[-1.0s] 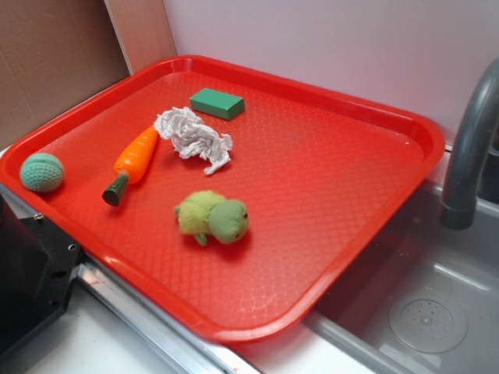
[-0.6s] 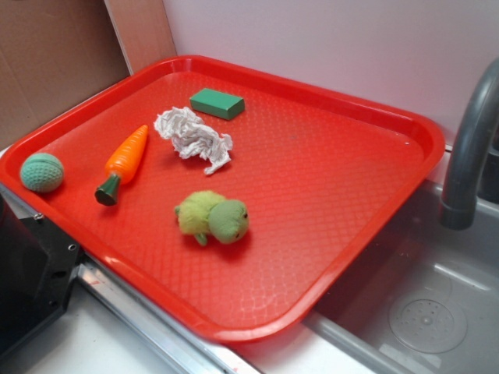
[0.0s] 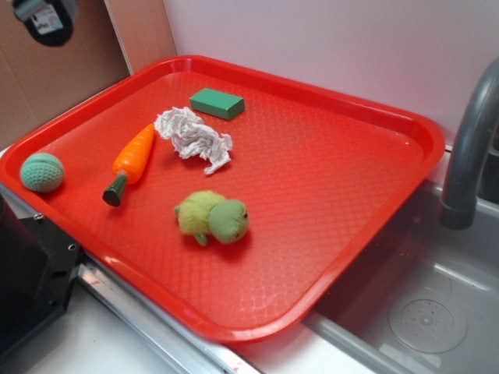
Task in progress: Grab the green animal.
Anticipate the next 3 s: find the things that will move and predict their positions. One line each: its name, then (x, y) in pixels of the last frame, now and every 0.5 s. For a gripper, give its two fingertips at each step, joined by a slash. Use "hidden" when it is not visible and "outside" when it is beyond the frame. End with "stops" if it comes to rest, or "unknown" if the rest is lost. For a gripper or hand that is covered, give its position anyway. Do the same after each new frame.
green plush turtle: (213, 217) (213, 217) (213, 217) (214, 218) (215, 218) (223, 211) (200, 130)
robot's right gripper: outside/(76, 31) (160, 30)/(126, 68) (187, 75)/(145, 121) (210, 153)/(182, 207) (235, 198)/(215, 251) (244, 201)/(231, 239) (204, 134)/(210, 163)

